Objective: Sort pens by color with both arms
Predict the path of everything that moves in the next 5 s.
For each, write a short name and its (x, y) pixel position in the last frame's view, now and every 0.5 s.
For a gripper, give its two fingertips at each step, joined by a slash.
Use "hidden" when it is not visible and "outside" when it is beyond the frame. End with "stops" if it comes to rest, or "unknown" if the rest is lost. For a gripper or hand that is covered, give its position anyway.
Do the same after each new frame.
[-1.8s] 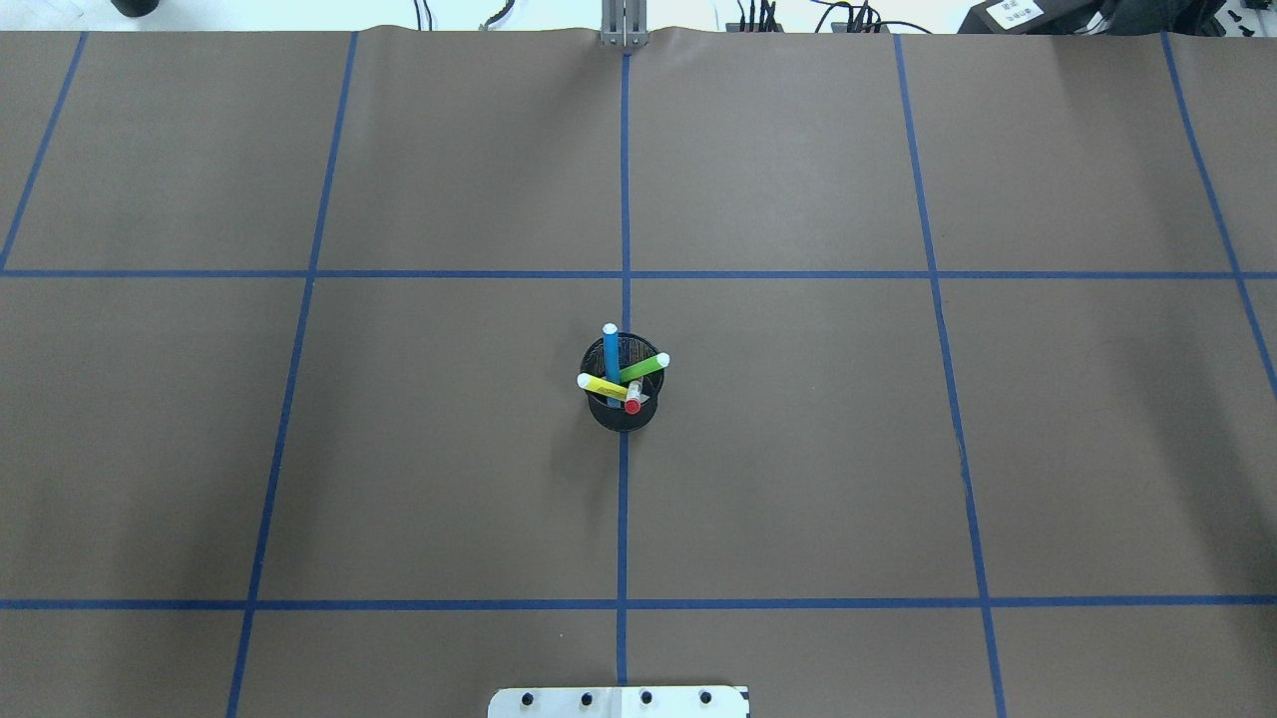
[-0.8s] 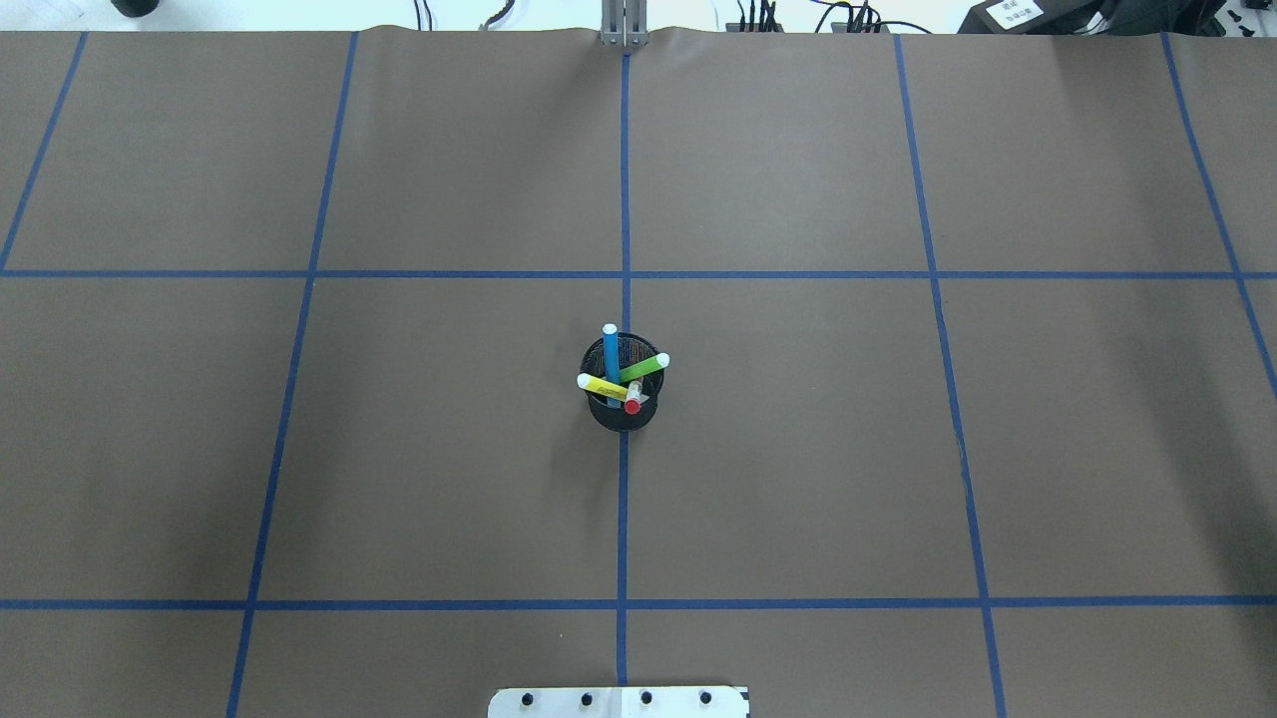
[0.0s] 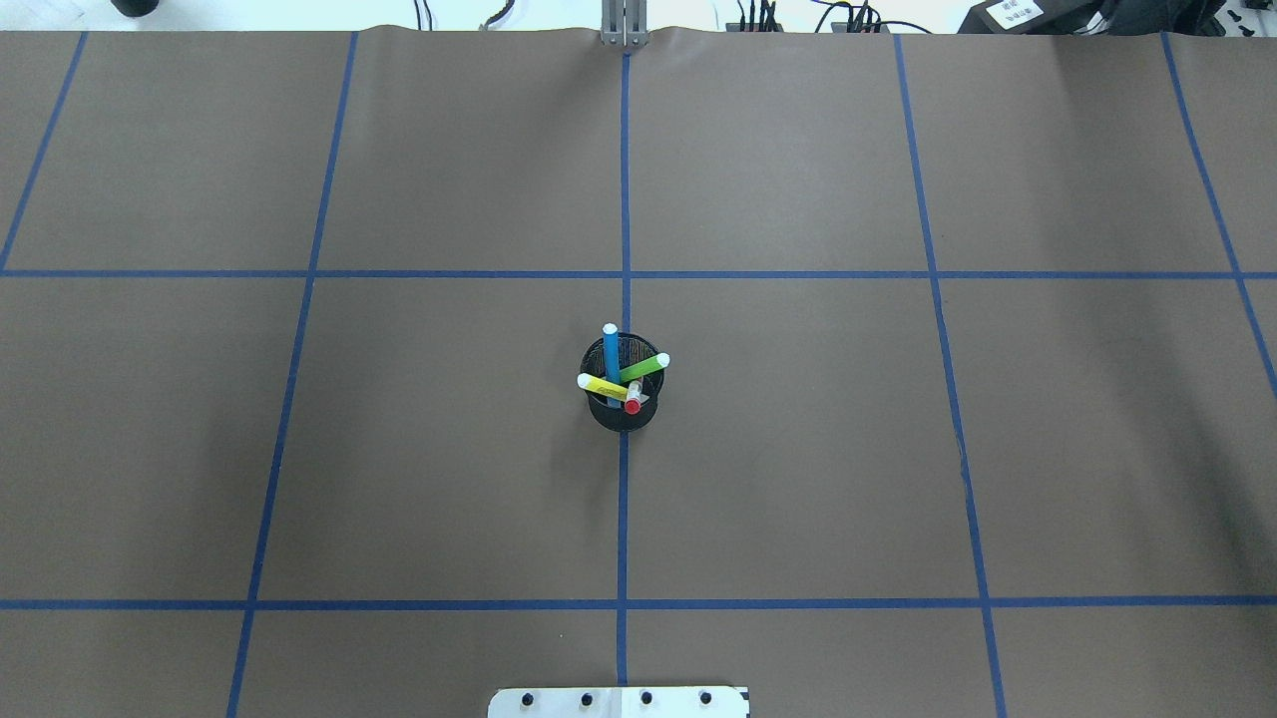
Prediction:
blue marker: (611, 361) (611, 361) (611, 361) (611, 361) (611, 361) hidden hidden hidden hidden hidden (597, 309)
robot's left gripper: outside outside (69, 155)/(136, 158) (139, 179)/(209, 184) stops
robot's right gripper: outside (1069, 174)/(1137, 172) (871, 164)/(949, 173) (731, 200)/(816, 205) (607, 234)/(690, 234) (567, 297)/(635, 288) (588, 325)/(628, 316) (593, 339)/(626, 331) (597, 343)/(621, 337) (599, 339)/(614, 336) (590, 293)/(606, 290)

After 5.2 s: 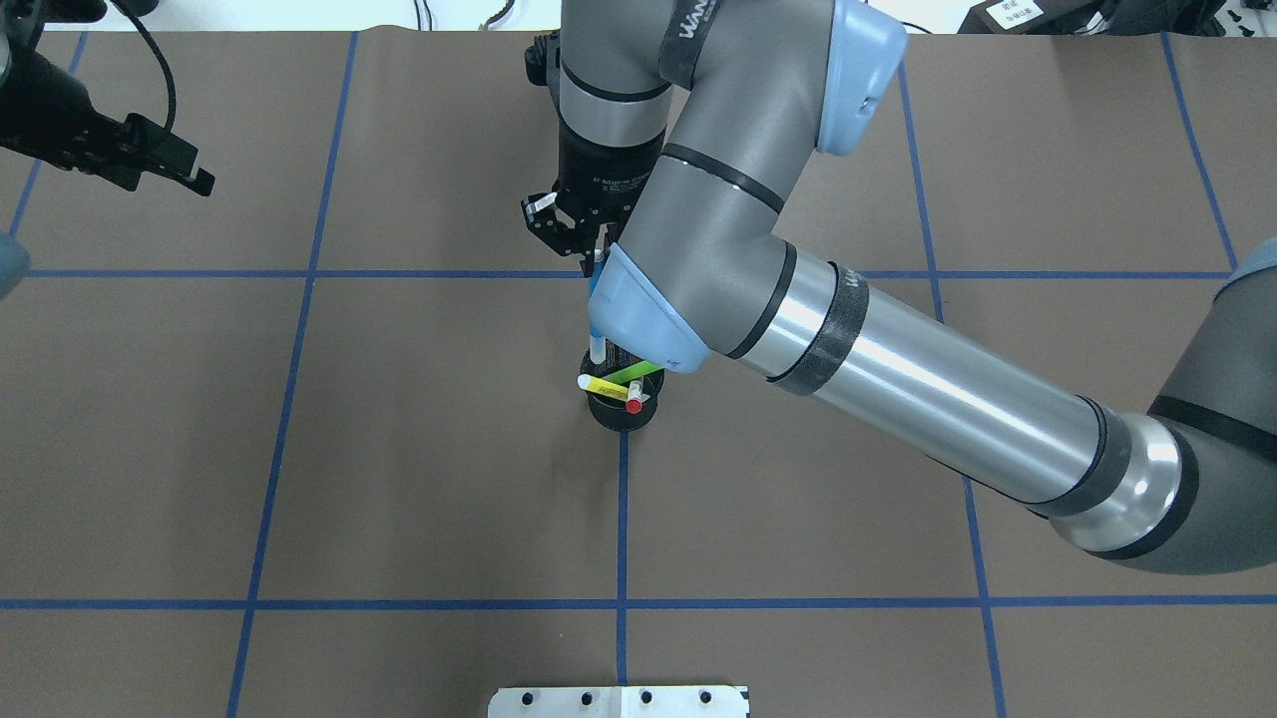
blue marker: (597, 309) (623, 220) hidden hidden hidden hidden hidden hidden hidden (726, 201) (726, 201)
robot's left gripper: (139, 183)/(208, 189) (140, 182)/(209, 188) (141, 183)/(210, 189) (141, 183)/(210, 189) (141, 183)/(210, 189) (141, 183)/(210, 188) (141, 182)/(210, 188) (152, 182)/(222, 185) (261, 210)/(335, 195) (427, 295)/(513, 275) (543, 390)/(630, 374)
robot's right gripper: (589, 271)/(606, 268) (610, 189)/(628, 187) (704, 99)/(721, 95) (757, 70)/(772, 68) (780, 63)/(794, 64) (739, 118)/(754, 120) (716, 135)/(760, 142) (702, 133)/(770, 147) (748, 141)/(821, 155) (834, 187)/(911, 190) (881, 216)/(959, 212)

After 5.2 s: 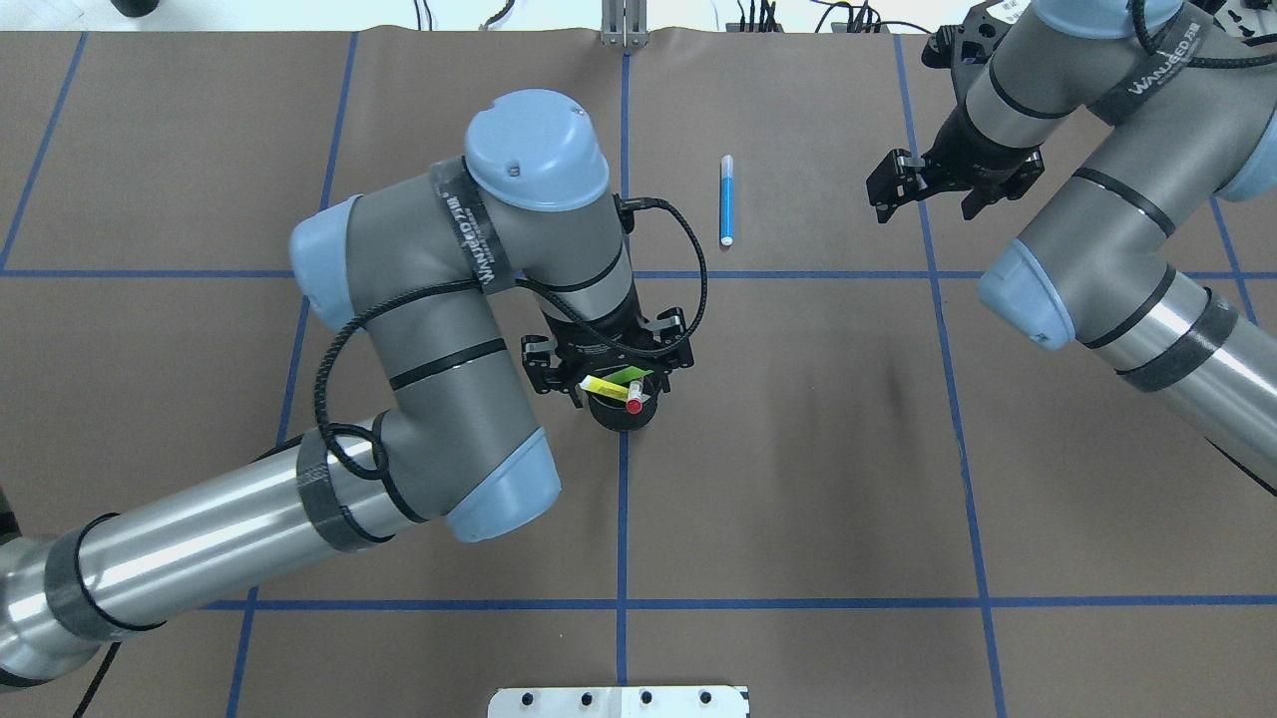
white marker with red cap: (632, 397) (632, 397) (632, 397) (632, 396) (626, 398) (615, 404) (608, 351) (610, 250) (635, 194) (659, 139) (678, 146)
robot's left gripper: (574, 396)/(658, 381) (612, 403)/(665, 396) (617, 405)/(655, 401) (627, 407)/(643, 405) (624, 411)/(640, 409) (610, 424)/(628, 422) (604, 376)/(623, 375) (598, 238)/(614, 236) (611, 166)/(625, 163) (648, 150)/(662, 148) (672, 177)/(685, 176)

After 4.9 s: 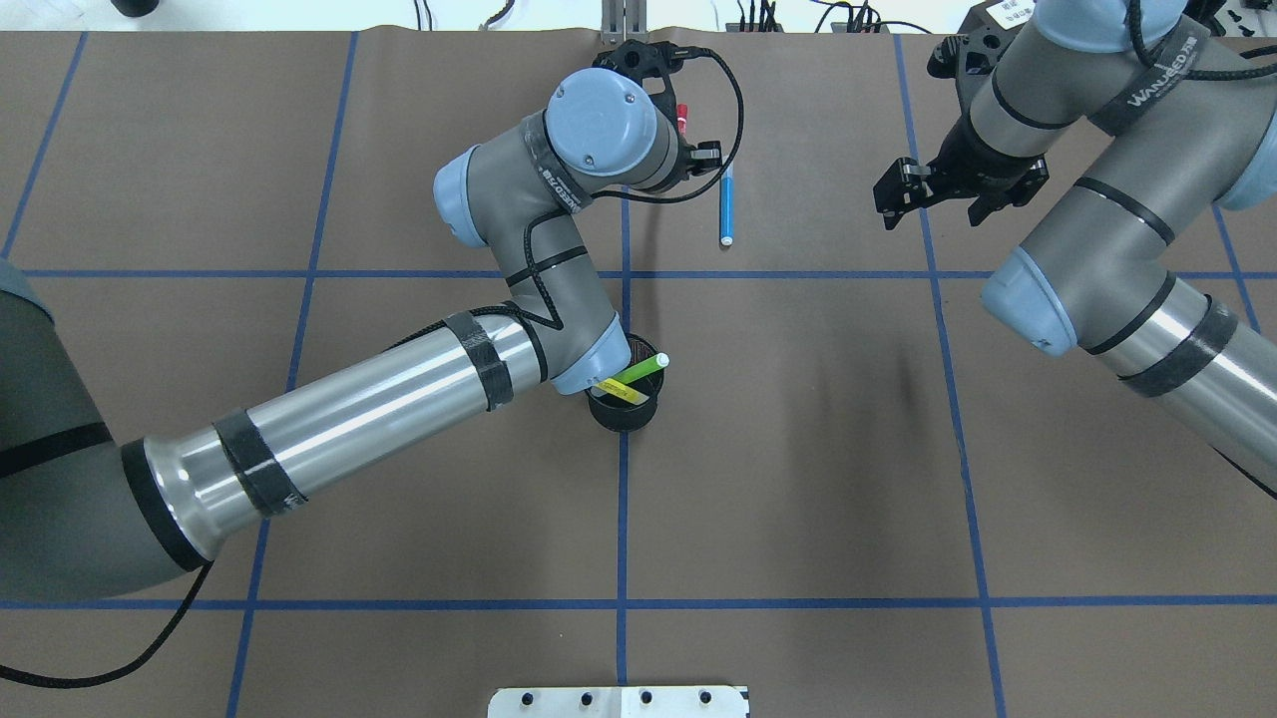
white marker with red cap: (678, 146) hidden hidden hidden (708, 203) stops
robot's left gripper: (669, 173)/(681, 172) (676, 178)/(689, 176) (683, 192)/(696, 191) (694, 215)/(707, 214) (691, 217)/(705, 216) (671, 216)/(722, 213) (658, 206)/(725, 202) (577, 205)/(651, 207) (450, 211)/(528, 222) (378, 212)/(454, 228) (359, 219)/(433, 238)
robot's right gripper: (890, 223)/(967, 219) (888, 225)/(966, 221) (887, 227)/(964, 223) (884, 230)/(961, 226) (882, 231)/(959, 227) (879, 229)/(956, 226) (871, 223)/(949, 219) (856, 216)/(935, 215) (788, 239)/(866, 248) (724, 289)/(799, 302) (667, 311)/(742, 323)

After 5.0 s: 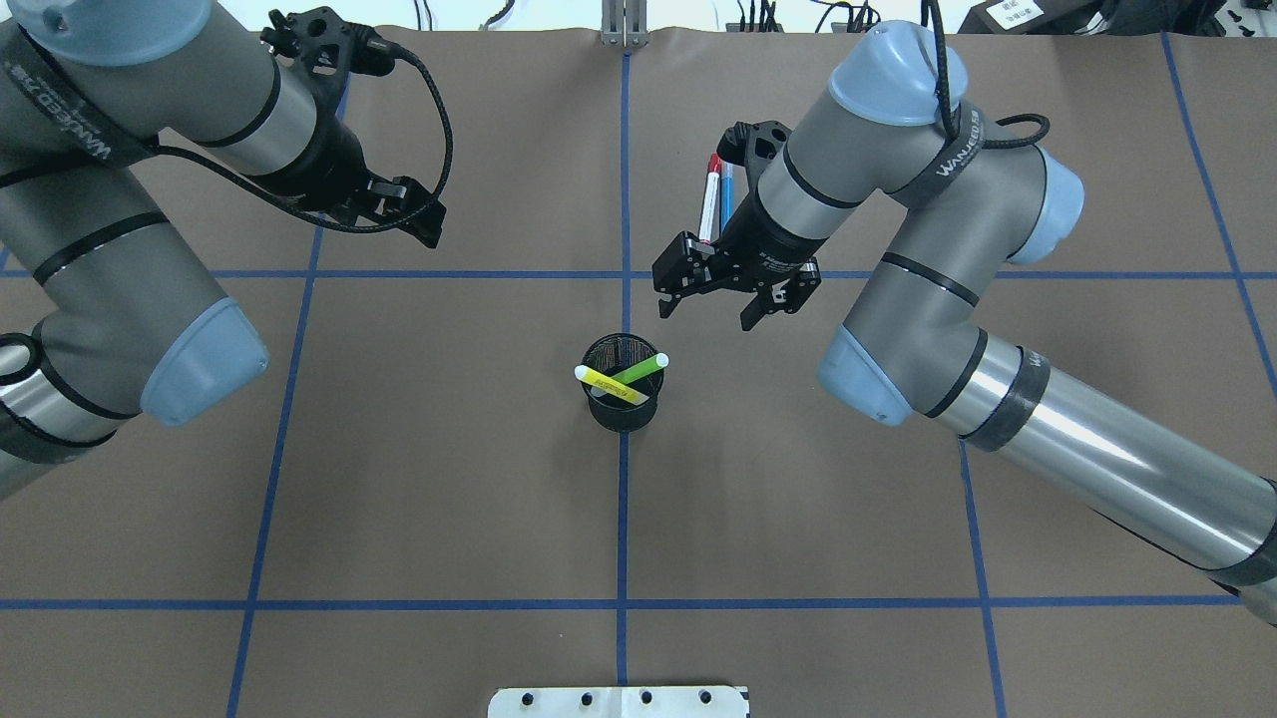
green marker: (636, 371) (636, 371) (636, 371) (636, 371) (627, 369) stops
robot's right gripper: (666, 312)/(741, 323) (639, 330)/(709, 335) (642, 359)/(679, 360) (640, 373)/(674, 374) (647, 376)/(669, 376) (655, 374)/(660, 374) (634, 355)/(676, 356) (605, 318)/(673, 316) (598, 311)/(643, 310) (606, 322)/(640, 321) (606, 335)/(639, 334)

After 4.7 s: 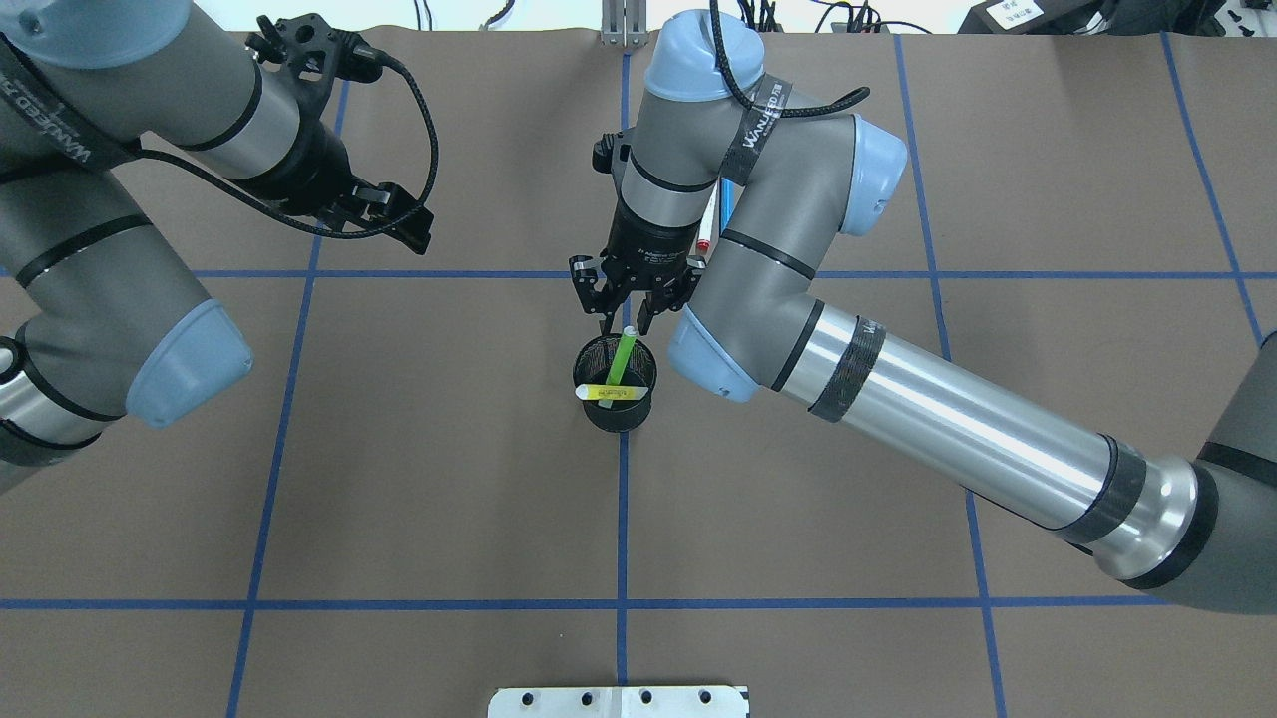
green marker: (619, 365) (619, 365) (616, 363) (613, 361) (618, 293) (624, 221) (656, 136) (672, 86) hidden hidden (664, 203)
robot's right gripper: (605, 329)/(640, 328) (608, 339)/(638, 337) (610, 340)/(631, 339) (612, 336)/(626, 336) (607, 297)/(622, 297) (629, 187)/(647, 188) (680, 90)/(697, 92) (659, 63)/(675, 67) (648, 89)/(661, 94) (654, 120)/(668, 126) (637, 129)/(685, 148)

